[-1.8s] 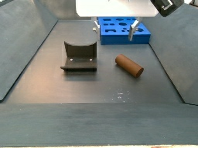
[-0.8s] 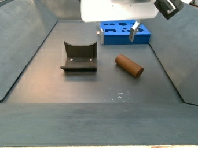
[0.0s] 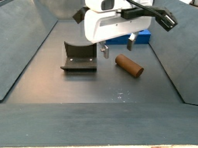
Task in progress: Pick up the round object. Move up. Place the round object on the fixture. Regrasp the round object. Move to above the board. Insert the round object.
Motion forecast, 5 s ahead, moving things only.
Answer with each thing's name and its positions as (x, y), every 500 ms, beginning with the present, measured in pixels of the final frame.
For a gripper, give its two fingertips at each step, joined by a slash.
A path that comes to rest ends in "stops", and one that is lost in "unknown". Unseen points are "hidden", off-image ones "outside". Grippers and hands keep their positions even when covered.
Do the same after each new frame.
brown cylinder: (129, 66) (129, 66) (129, 66) (132, 65) (133, 63) (133, 62) (135, 58) (137, 49) (141, 37) (144, 25) (136, 15)
gripper: (109, 57)/(129, 50) (116, 59)/(134, 52) (121, 65)/(138, 58) (128, 68)/(135, 65) (128, 67)/(135, 64) (130, 68)/(137, 65) (131, 61)/(138, 58) (132, 53)/(140, 50) (134, 43)/(143, 40) (139, 29)/(147, 26) (129, 11)/(140, 10)

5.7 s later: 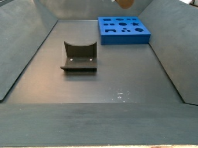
brown cylinder: (123, 1) (112, 0) (102, 6) (93, 11) (84, 15) (79, 18) (80, 36) (80, 49) hidden (80, 52) (80, 52)
gripper: (114, 0)/(126, 0) (103, 1)/(116, 1) (93, 16)/(106, 16) (84, 20)/(97, 20) (77, 19)/(90, 19) (73, 21)/(85, 21) (74, 40)/(85, 40) (74, 54)/(85, 54) (68, 55)/(91, 55) (65, 43)/(89, 43) (62, 29)/(89, 28)

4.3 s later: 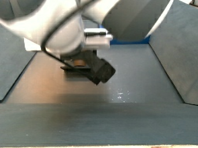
gripper: (66, 49)/(89, 49) (63, 34)/(89, 33) (62, 17)/(88, 16) (65, 4)/(90, 2) (65, 5)/(90, 2) (65, 6)/(91, 3) (65, 7)/(91, 3) (65, 7)/(91, 3) (65, 7)/(91, 4) (64, 6)/(91, 4) (64, 5)/(92, 3)

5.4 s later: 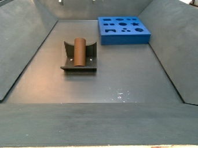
brown cylinder: (80, 52) (80, 52) (80, 52) (80, 52) (80, 52) (80, 52) (78, 46) (73, 32) (67, 12) hidden (85, 1)
gripper: (64, 4)/(92, 3) (65, 8)/(93, 6) (69, 29)/(94, 27) (70, 44)/(93, 42) (70, 50)/(92, 48) (77, 52)/(87, 51) (73, 45)/(84, 45) (67, 32)/(81, 31) (60, 10)/(77, 9) outside outside

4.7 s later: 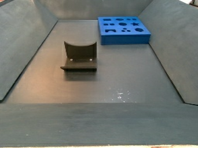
brown cylinder: hidden (85, 1) (97, 1) (105, 1) (108, 1) (108, 1) (108, 2) (109, 4) (114, 6) (118, 9) (123, 9)
gripper: outside outside outside outside outside outside outside outside (111, 5)/(119, 4) (114, 7)/(122, 7) (119, 7)/(127, 7)

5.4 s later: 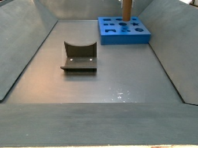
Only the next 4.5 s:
brown cylinder: (127, 9) (125, 12) (124, 14) (125, 13) (125, 13) (124, 13) (123, 15) (121, 17) (119, 19) (121, 21)
gripper: (123, 7)/(130, 6) (122, 10)/(129, 10) (120, 11)/(127, 11) (121, 11)/(128, 11) (122, 9)/(129, 10) (120, 11)/(128, 11) (119, 12)/(126, 12) (117, 16)/(125, 16) (115, 17)/(123, 17) (118, 18)/(125, 19)

